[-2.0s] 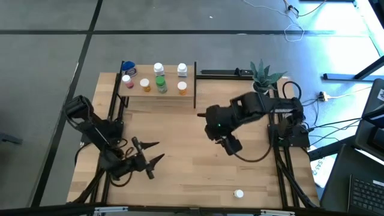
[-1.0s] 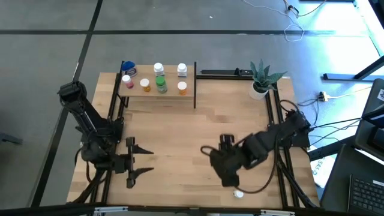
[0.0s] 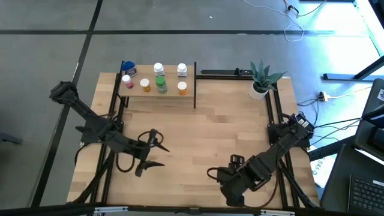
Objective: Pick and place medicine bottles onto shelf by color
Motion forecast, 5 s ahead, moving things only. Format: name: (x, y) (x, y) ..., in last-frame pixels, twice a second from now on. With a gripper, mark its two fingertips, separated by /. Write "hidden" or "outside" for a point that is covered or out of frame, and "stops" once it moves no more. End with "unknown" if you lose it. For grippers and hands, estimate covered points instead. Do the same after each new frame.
small white bottle: hidden hidden hidden hidden hidden hidden hidden hidden hidden (189, 155) (184, 118)
robot's left gripper: (169, 153)/(164, 166) (169, 154)/(163, 166) (169, 154)/(164, 166) (169, 154)/(164, 166) (169, 154)/(164, 166) (169, 154)/(164, 166) (169, 154)/(164, 166) (169, 153)/(164, 165) (168, 147)/(165, 160) (165, 145)/(163, 157) (156, 130)/(156, 143)
robot's right gripper: (229, 190)/(230, 177) (241, 201)/(241, 188) (241, 198)/(241, 186) (240, 199)/(240, 186) (239, 200)/(239, 187) (237, 199)/(238, 188) (238, 196)/(239, 189) (232, 190)/(234, 184) (211, 180)/(213, 173) (189, 160)/(190, 152) (181, 120)/(183, 112)

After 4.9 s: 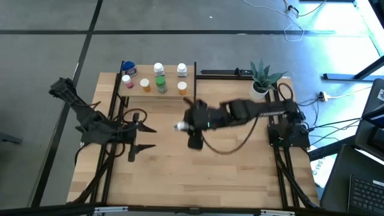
small white bottle: (181, 126) (193, 84) (194, 73) (193, 73) hidden hidden (179, 83) stops
robot's left gripper: (157, 133)/(156, 146) (156, 126)/(156, 139) (156, 121)/(158, 133) (156, 116)/(159, 128) (156, 116)/(159, 128) (156, 116)/(159, 128) (156, 116)/(159, 128) (156, 116)/(159, 128) (156, 116)/(158, 128) (156, 116)/(159, 128) (157, 101)/(161, 112)
robot's right gripper: (181, 130)/(183, 122) (189, 86)/(192, 80) (191, 76)/(194, 71) (190, 78)/(193, 73) (191, 81)/(193, 76) (190, 81)/(193, 76) (190, 82)/(193, 75) (190, 82)/(193, 75) (190, 85)/(191, 77) (188, 93)/(187, 85) (190, 91)/(189, 84)

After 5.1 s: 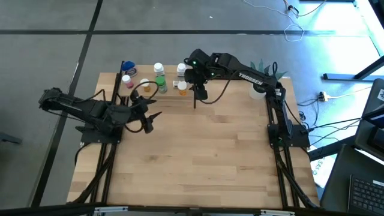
robot's left gripper: (158, 101)/(162, 112) (159, 101)/(163, 112) (159, 101)/(163, 112) (159, 101)/(163, 112) (158, 100)/(163, 111) (165, 100)/(171, 110) (175, 101)/(181, 109) (178, 93)/(185, 100) (179, 89)/(186, 97) stops
robot's right gripper: (190, 89)/(189, 82) (189, 82)/(189, 75) (188, 84)/(187, 77) (188, 84)/(187, 77) (190, 82)/(189, 75) (195, 89)/(193, 81) (204, 94)/(202, 86) stops

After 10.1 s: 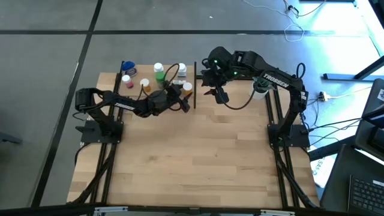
orange bottle with white cap: (187, 89) (187, 94) (184, 101) (172, 115) (161, 129) (156, 129) stops
robot's left gripper: (187, 84)/(193, 92) (188, 86)/(192, 91) (186, 96)/(190, 102) (173, 115)/(176, 121) (162, 127)/(165, 132) (158, 127)/(161, 132) (156, 127)/(159, 132) stops

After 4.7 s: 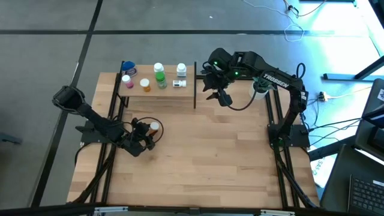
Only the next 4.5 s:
robot's left gripper: (155, 126)/(158, 132) (154, 125)/(159, 133) (153, 124)/(157, 133) (159, 120)/(162, 130) (158, 109)/(162, 119) (157, 103)/(161, 113) stops
robot's right gripper: (207, 100)/(203, 92) (207, 100)/(203, 92) (206, 99)/(203, 92) (206, 99)/(203, 92) (204, 98)/(201, 90) (194, 91)/(192, 83) (187, 86)/(186, 78) (186, 88)/(186, 80) stops

